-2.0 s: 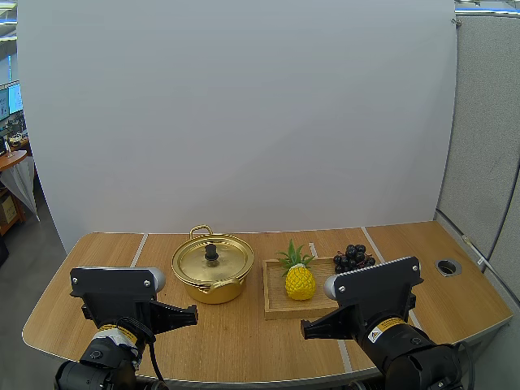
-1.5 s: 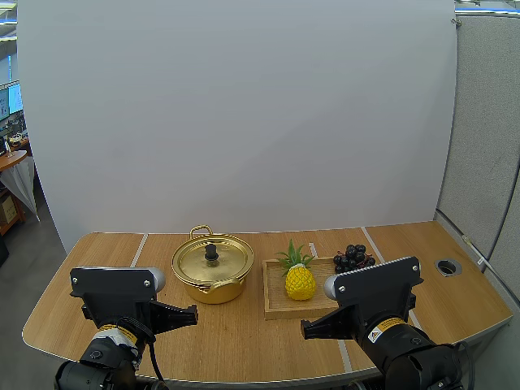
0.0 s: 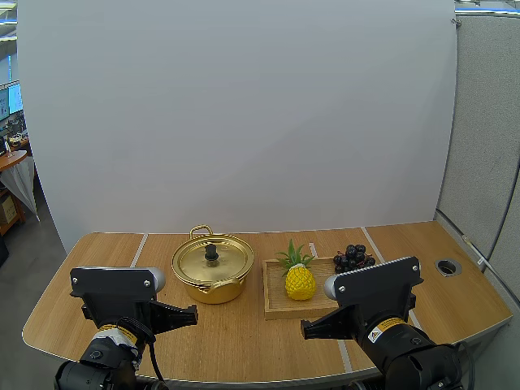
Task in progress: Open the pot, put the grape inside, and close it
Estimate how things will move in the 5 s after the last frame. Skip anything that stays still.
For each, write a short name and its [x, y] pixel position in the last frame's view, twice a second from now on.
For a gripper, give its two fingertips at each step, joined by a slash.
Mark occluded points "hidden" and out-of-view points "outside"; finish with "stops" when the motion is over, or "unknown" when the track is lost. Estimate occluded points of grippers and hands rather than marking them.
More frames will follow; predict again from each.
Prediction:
robot's left gripper: [152, 279]/[152, 279] [152, 279]/[152, 279] [137, 226]/[137, 226] [105, 171]/[105, 171] [99, 205]/[99, 205] [140, 207]/[140, 207] [159, 203]/[163, 204] [140, 202]/[187, 215] [178, 211]/[211, 231] [186, 214]/[215, 230] [201, 228]/[226, 244]
robot's right gripper: [344, 290]/[344, 290] [343, 290]/[343, 290] [349, 239]/[349, 239] [357, 196]/[357, 196] [356, 228]/[356, 228] [368, 243]/[368, 243] [362, 244]/[373, 241] [343, 247]/[395, 237] stops

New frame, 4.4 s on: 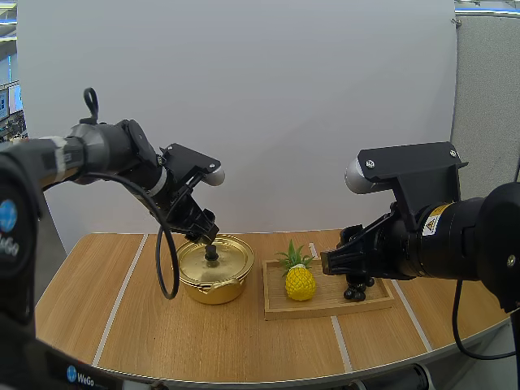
gold pot lid with black knob: [212, 259] [212, 259] [212, 259] [212, 259] [212, 257] [211, 254] [207, 208] [192, 88] [173, 7] [162, 4] [151, 2]
robot's left gripper: [184, 211]/[213, 228] [200, 226]/[226, 241] [201, 232]/[226, 246] [202, 230]/[226, 244] [203, 236]/[227, 250] [210, 241]/[222, 248] [211, 205]/[221, 210] [196, 88]/[209, 96] outside outside outside
robot's right gripper: [343, 246]/[395, 237] [343, 246]/[395, 236] [343, 246]/[395, 236] [343, 245]/[395, 236] [343, 245]/[395, 236] [343, 245]/[395, 236] [343, 245]/[395, 236] [343, 245]/[395, 236] [346, 244]/[398, 235] [336, 232]/[381, 229] [329, 237]/[370, 234]

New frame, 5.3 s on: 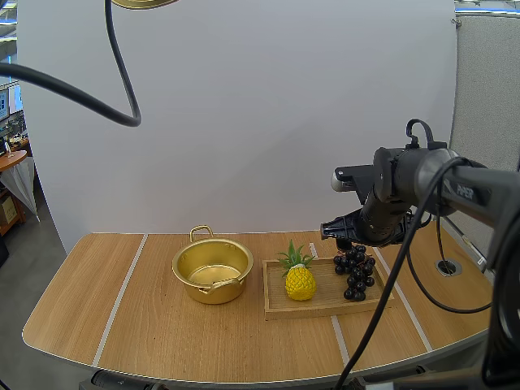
bunch of dark grapes: [355, 271] [355, 271] [355, 271] [355, 271] [356, 271] [354, 271] [357, 255] [309, 214] [258, 189] [224, 217] [213, 230]
robot's right gripper: [343, 240]/[382, 237] [347, 250]/[383, 245] [346, 254]/[381, 249] [346, 262]/[379, 257] [344, 273]/[376, 269] [347, 274]/[370, 271] [351, 262]/[369, 259] [335, 182]/[357, 179] [254, 183]/[276, 175] [221, 219]/[240, 210] [207, 220]/[223, 212]

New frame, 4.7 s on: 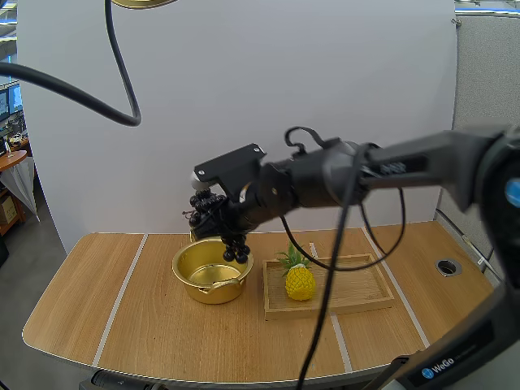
bunch of dark grapes: [218, 223] [210, 235] [210, 248] [211, 257] [211, 262] stops
robot's right gripper: [215, 220]/[232, 211] [206, 228]/[222, 219] [208, 250]/[224, 242] [211, 264]/[226, 256] [206, 270]/[234, 255] [200, 238]/[230, 224] [205, 173]/[242, 160] [244, 137]/[291, 123] [302, 227]/[349, 202] [309, 271]/[355, 251] [347, 270]/[347, 269]

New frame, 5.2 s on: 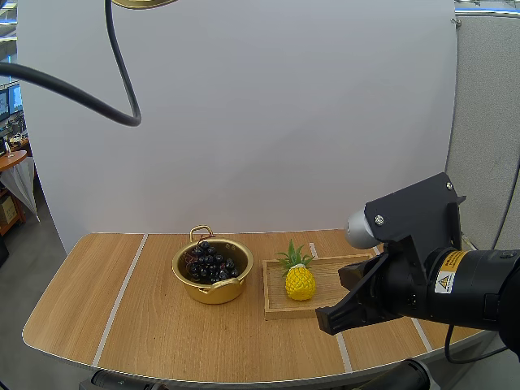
gold pot lid with black knob: [145, 0] [145, 0] [185, 40] [197, 124] [210, 188] [210, 220] [208, 236] [211, 248] [214, 256] stops
robot's left gripper: outside outside outside/[197, 8] [198, 94]/[210, 104] [212, 163]/[221, 170] [215, 200]/[222, 206] [211, 214]/[218, 221] [214, 229]/[221, 235] [215, 240]/[221, 248] [216, 240]/[223, 248] [214, 241]/[231, 260]

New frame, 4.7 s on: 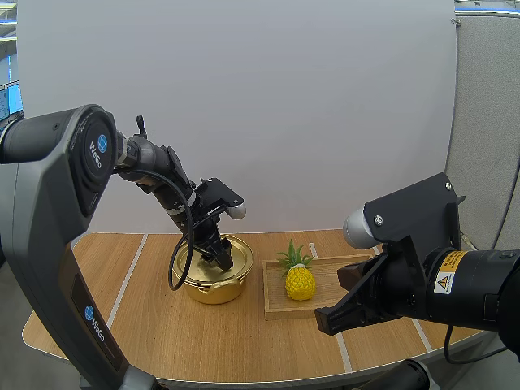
robot's left gripper: [214, 240]/[230, 258] [214, 236]/[231, 256] [201, 155]/[223, 186] [145, 44]/[194, 101] [112, 84]/[178, 130] [154, 183]/[216, 216] [182, 218]/[183, 218] [124, 192]/[124, 192] [130, 201]/[130, 201] [151, 279]/[151, 279] [151, 281]/[151, 281]
robot's right gripper: [347, 270]/[347, 270] [347, 270]/[347, 270] [346, 270]/[346, 270] [346, 270]/[346, 270] [351, 261]/[351, 261] [370, 228]/[370, 228] [372, 213]/[372, 213] [382, 182]/[382, 182] [364, 227]/[364, 227] [355, 287]/[355, 287] [356, 289]/[356, 289]

